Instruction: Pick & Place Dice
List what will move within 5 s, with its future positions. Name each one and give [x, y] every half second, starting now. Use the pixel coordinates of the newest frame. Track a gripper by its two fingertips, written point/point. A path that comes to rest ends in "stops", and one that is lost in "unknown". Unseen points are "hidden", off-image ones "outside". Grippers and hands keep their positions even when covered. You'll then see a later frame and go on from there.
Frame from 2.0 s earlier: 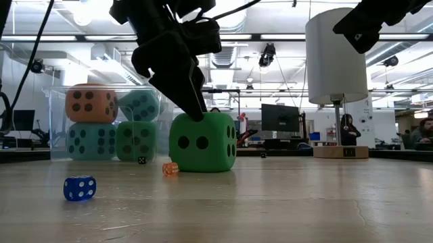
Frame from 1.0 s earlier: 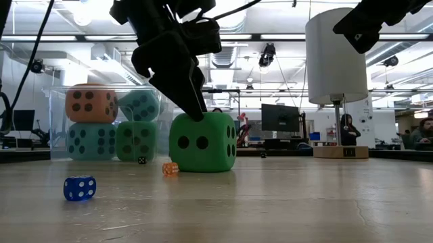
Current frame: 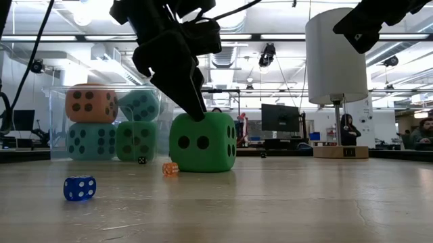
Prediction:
large green foam die: [202, 142] [203, 142] [203, 142] [204, 142] [204, 142] [205, 142] [205, 137] [203, 112] [188, 80] [162, 61] [144, 67]
robot's left gripper: [206, 126]/[200, 125] [207, 125]/[200, 126] [207, 127]/[199, 128] [206, 129]/[200, 127] [206, 128]/[202, 127] [207, 126]/[204, 125] [208, 122]/[205, 122] [206, 102]/[205, 100] [186, 61]/[192, 53] [148, 47]/[160, 43] [136, 54]/[148, 53]

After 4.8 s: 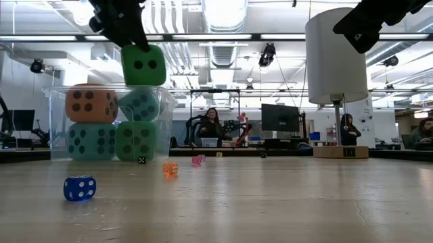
large green foam die: [143, 65] [144, 70] [146, 71] [147, 72] [147, 72] [149, 69] [153, 70] [158, 75] [157, 76] [157, 78] [154, 80]
large orange foam die: [91, 104] [95, 105] [96, 105] [96, 105] [97, 105] [97, 105] stops
large teal foam die: [139, 106] [141, 107] [141, 107] [141, 107] [141, 107] [141, 107] [144, 107] [150, 109] stops
robot's left gripper: [136, 55]/[148, 51] [137, 57]/[149, 58] [142, 57]/[153, 61] [141, 56]/[153, 62] [141, 57]/[156, 61] [142, 55]/[161, 56] [141, 58]/[161, 62] [143, 63]/[163, 65] [144, 63]/[162, 65] [143, 61]/[162, 63] [134, 54]/[152, 57]

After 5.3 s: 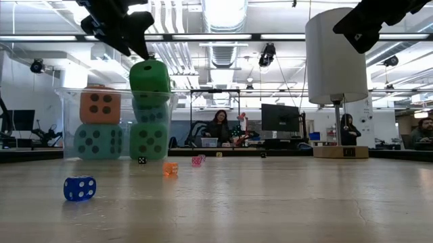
small blue die: [80, 188] [80, 188] [80, 188] [80, 188] [80, 188] [80, 188] [80, 188] [80, 188] [80, 188] [95, 164] [120, 124]
robot's left gripper: [131, 55]/[148, 58] [138, 36]/[153, 30] [136, 34]/[138, 12] [106, 34]/outside [123, 69]/[75, 39] [123, 124]/[68, 115] [103, 164]/[46, 166] [100, 176]/[41, 179] [98, 199]/[50, 208] [83, 202]/[69, 205] [125, 127]/[119, 125]

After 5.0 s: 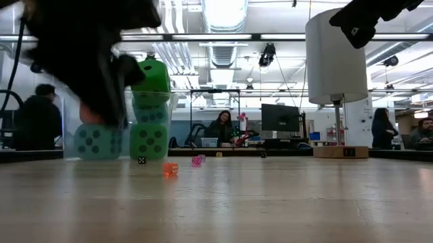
small blue die: [120, 124] [122, 96] [123, 68] [113, 75] [109, 83] hidden hidden hidden hidden hidden hidden
robot's left gripper: [125, 127]/[119, 125] [152, 26]/[155, 21] [138, 40]/[142, 38] [111, 82]/[115, 81] [107, 86]/[114, 86] [102, 88]/[114, 87] [97, 98]/[110, 97] [95, 97]/[106, 98] [99, 90]/[110, 91] [130, 56]/[132, 49] [140, 31]/[133, 24]
robot's right gripper: [331, 23]/[331, 23] [324, 6]/[324, 6] [317, 15]/[317, 15] [317, 14]/[317, 14] [315, 9]/[315, 9] stops

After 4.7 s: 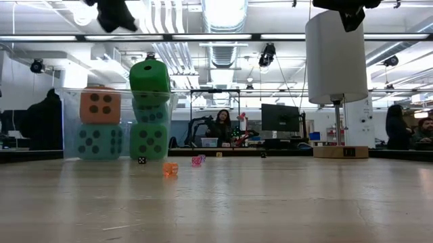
small orange die: [170, 169] [170, 169] [170, 169] [170, 169] [170, 169] [170, 169] [168, 160] [167, 118] [159, 50] [126, 38] [102, 75]
robot's left gripper: [136, 31]/[133, 22] [148, 53]/[140, 45] [169, 114]/[159, 111] [178, 151]/[168, 153] [178, 158]/[168, 160] [178, 166]/[169, 169] [173, 168]/[170, 169] [172, 119]/[170, 119] [163, 38]/[164, 36] [128, 35]/[130, 34] [102, 78]/[106, 77]

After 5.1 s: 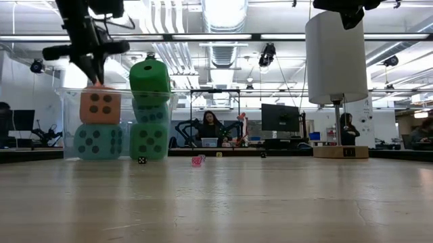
robot's left gripper: [98, 84]/[102, 84] [95, 94]/[103, 95] [93, 101]/[106, 103] [93, 99]/[108, 102] [96, 95]/[115, 97] [92, 100]/[112, 104] [100, 93]/[118, 95] [97, 103]/[115, 106] [98, 102]/[114, 106] [101, 106]/[118, 108] [103, 107]/[119, 108]

